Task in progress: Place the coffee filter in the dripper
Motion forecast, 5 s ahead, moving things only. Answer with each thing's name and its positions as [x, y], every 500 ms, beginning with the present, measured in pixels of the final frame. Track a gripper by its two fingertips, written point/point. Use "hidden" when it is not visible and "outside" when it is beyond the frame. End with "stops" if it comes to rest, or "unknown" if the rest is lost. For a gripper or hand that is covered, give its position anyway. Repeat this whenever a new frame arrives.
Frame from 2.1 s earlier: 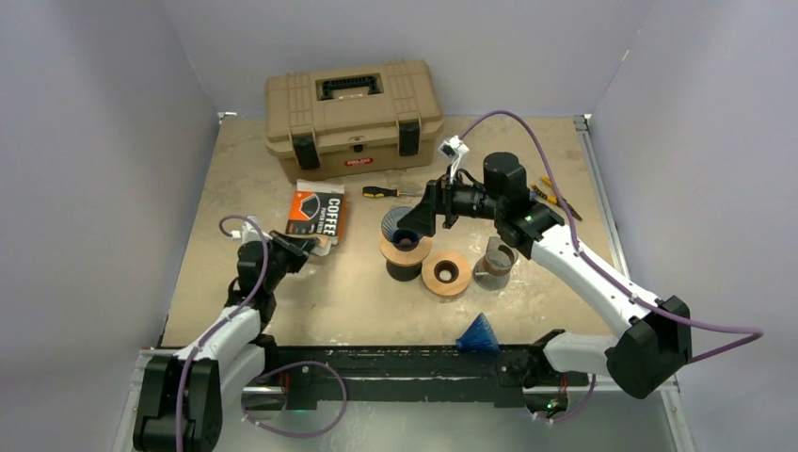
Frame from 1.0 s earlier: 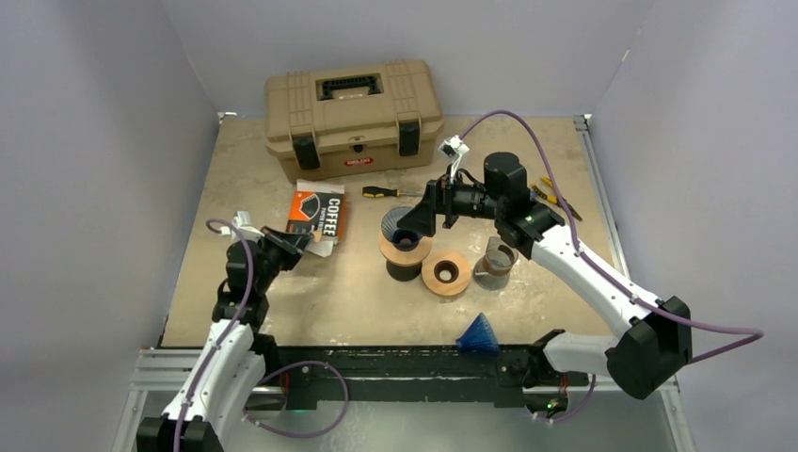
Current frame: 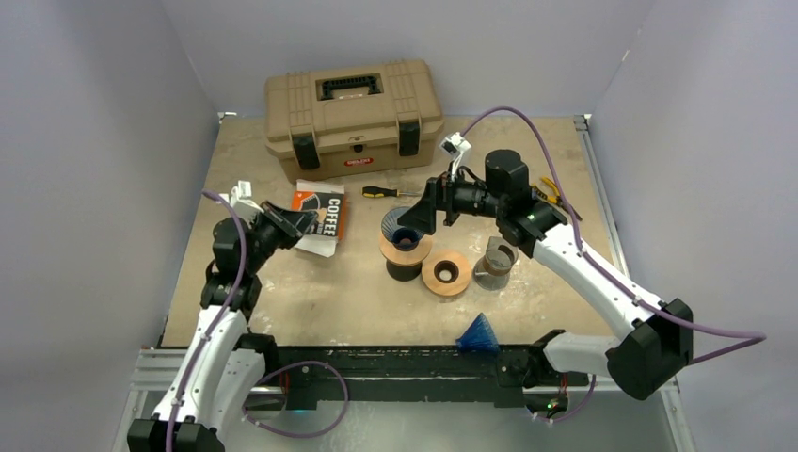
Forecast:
brown paper coffee filter: [313, 215] [349, 199] [385, 183] [422, 179] [421, 211] [421, 219] [418, 203] [399, 202] [395, 192] [399, 198] [402, 201]
robot's left gripper: [315, 213]/[315, 212] [332, 193]/[333, 193] [384, 187]/[385, 187] [408, 204]/[409, 206] [397, 220]/[397, 221] [393, 221]/[394, 223] [402, 224]/[402, 225] [402, 210]/[402, 210] [402, 200]/[402, 201] [403, 208]/[403, 209] [404, 211]/[404, 211]
robot's right gripper: [399, 219]/[417, 203] [405, 214]/[427, 201] [422, 204]/[447, 195] [436, 194]/[463, 179] [436, 199]/[458, 172] [435, 205]/[455, 177] [447, 193]/[472, 170] [437, 200]/[459, 189] [426, 211]/[435, 202] [420, 213]/[424, 206] [423, 207]/[430, 198]

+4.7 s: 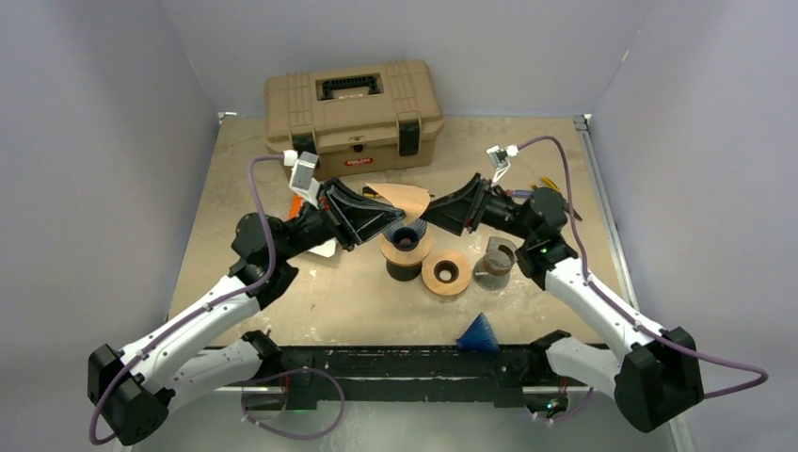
brown paper coffee filter: [401, 201] [403, 200] [404, 200] [410, 196] [416, 191] [422, 181] [410, 188] [408, 187] [420, 188] [410, 187] [396, 184]
robot's left gripper: [404, 209]/[404, 210] [405, 212]/[405, 212] [405, 213]/[405, 214] [409, 211]/[409, 212] [413, 205]/[413, 206] [418, 199]/[418, 199] [420, 198]/[420, 198] [426, 200]/[426, 200] [426, 197]/[426, 197] [410, 189]/[410, 189] [400, 188]/[400, 187]
robot's right gripper: [421, 212]/[426, 204] [427, 198]/[440, 187] [426, 191]/[442, 180] [426, 192]/[442, 175] [428, 198]/[444, 175] [430, 201]/[449, 177] [430, 200]/[452, 178] [419, 208]/[436, 186] [425, 204]/[441, 185] [429, 207]/[452, 185] [431, 200]/[456, 183]

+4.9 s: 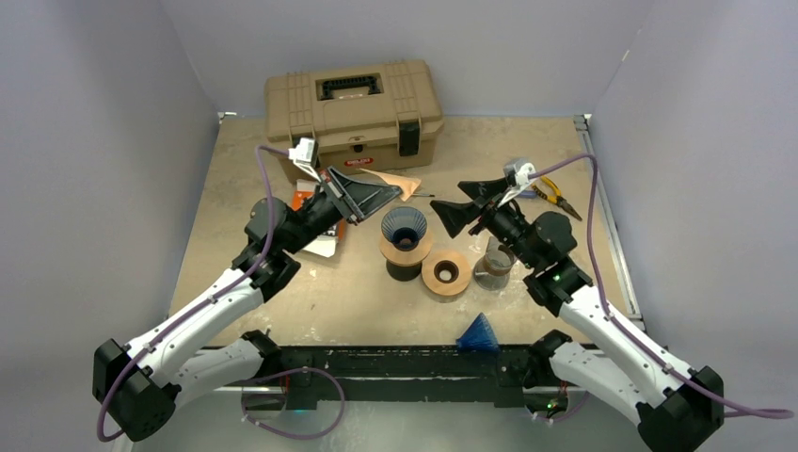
brown paper coffee filter: [395, 184] [399, 188] [401, 191] [401, 192] [402, 192] [401, 186] [398, 173] [392, 187] [390, 199] [381, 202] [374, 202]
robot's left gripper: [400, 187]/[400, 187] [402, 193]/[402, 193] [403, 197]/[403, 197] [405, 197]/[405, 197] [406, 198]/[406, 198] [401, 202]/[406, 196] [372, 196]/[391, 195] [375, 199]/[402, 206] [370, 197]/[390, 201] [368, 197]/[369, 197] [370, 199]/[372, 199]
robot's right gripper: [432, 200]/[458, 182] [425, 197]/[449, 180] [419, 191]/[442, 174] [411, 200]/[429, 180] [416, 193]/[416, 192] [415, 196]/[415, 196] [410, 189]/[410, 188] [399, 207]/[399, 207] [395, 213]/[395, 213] [394, 214]/[394, 214] [398, 197]/[418, 181]

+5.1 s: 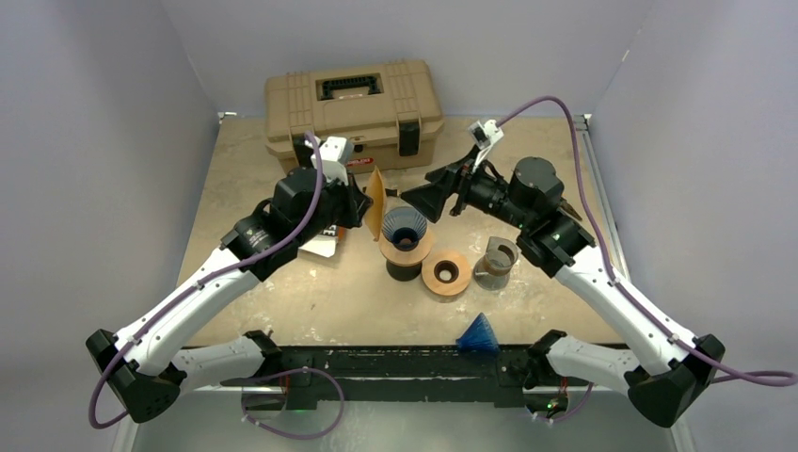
brown paper coffee filter: [374, 204] [376, 204] [377, 202] [378, 201] [380, 200] [387, 198] [391, 200] [393, 204] [394, 209] [397, 210] [407, 210]
robot's left gripper: [371, 200]/[372, 200] [375, 201]/[376, 201] [373, 201]/[374, 201] [368, 198]/[369, 198] [362, 198]/[363, 198] [379, 197]/[380, 197] [377, 195]/[378, 195] [370, 197]/[371, 198] [378, 201]/[379, 201] [386, 200]/[387, 200] [391, 200]/[392, 200]
robot's right gripper: [402, 192]/[425, 174] [385, 200]/[410, 183] [376, 203]/[405, 187] [391, 198]/[423, 185] [399, 195]/[433, 182] [384, 198]/[416, 182] [392, 199]/[425, 186] [399, 201]/[433, 188] [394, 196]/[426, 180] [398, 192]/[432, 178] [409, 197]/[446, 185]

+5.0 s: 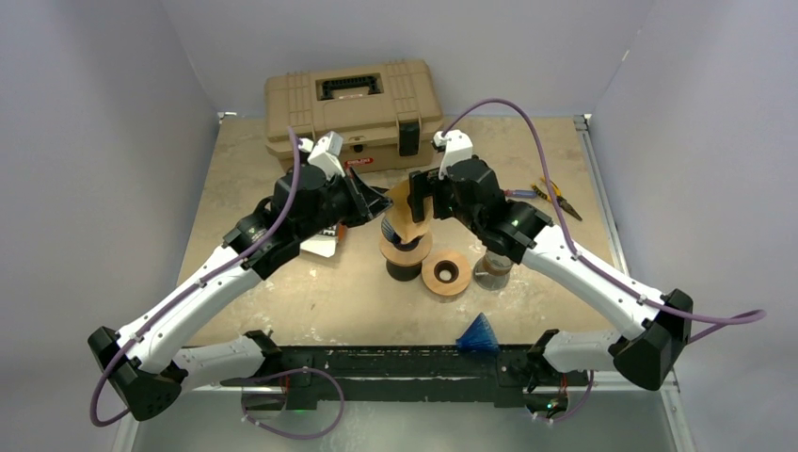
robot's left gripper: [391, 201]/[392, 201] [382, 201]/[383, 200] [387, 202]/[388, 202] [390, 201]/[391, 201] [392, 210]/[393, 210] [391, 213]/[392, 213] [389, 214]/[390, 214] [389, 216]/[391, 216] [386, 217]/[387, 217] [379, 217]/[380, 217] [377, 216]/[378, 216]
robot's right gripper: [410, 197]/[448, 185] [415, 196]/[453, 183] [412, 190]/[448, 174] [410, 188]/[445, 171] [405, 197]/[439, 181] [403, 204]/[436, 189] [409, 206]/[440, 193] [412, 211]/[438, 202] [419, 214]/[444, 205] stops

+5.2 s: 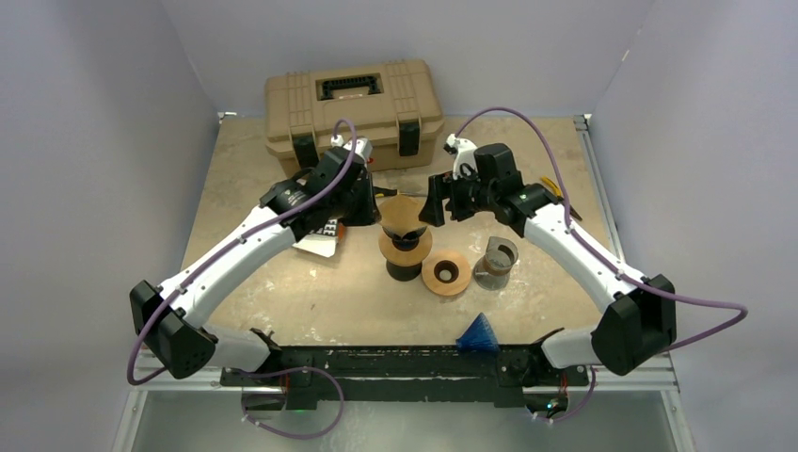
robot's left gripper: [376, 216]/[380, 216] [360, 206]/[388, 205] [364, 212]/[390, 208] [375, 219]/[394, 217] [378, 222]/[393, 220] [378, 225]/[393, 223] [378, 227]/[392, 225] [375, 225]/[396, 222] [372, 215]/[396, 212] [362, 209]/[387, 206] [362, 211]/[387, 209]
robot's right gripper: [421, 215]/[445, 206] [417, 207]/[443, 194] [412, 211]/[435, 202] [409, 212]/[427, 204] [406, 221]/[421, 214] [405, 222]/[418, 216] [403, 226]/[415, 220] [403, 225]/[421, 217] [404, 217]/[428, 206] [398, 211]/[423, 200] [400, 221]/[426, 209]

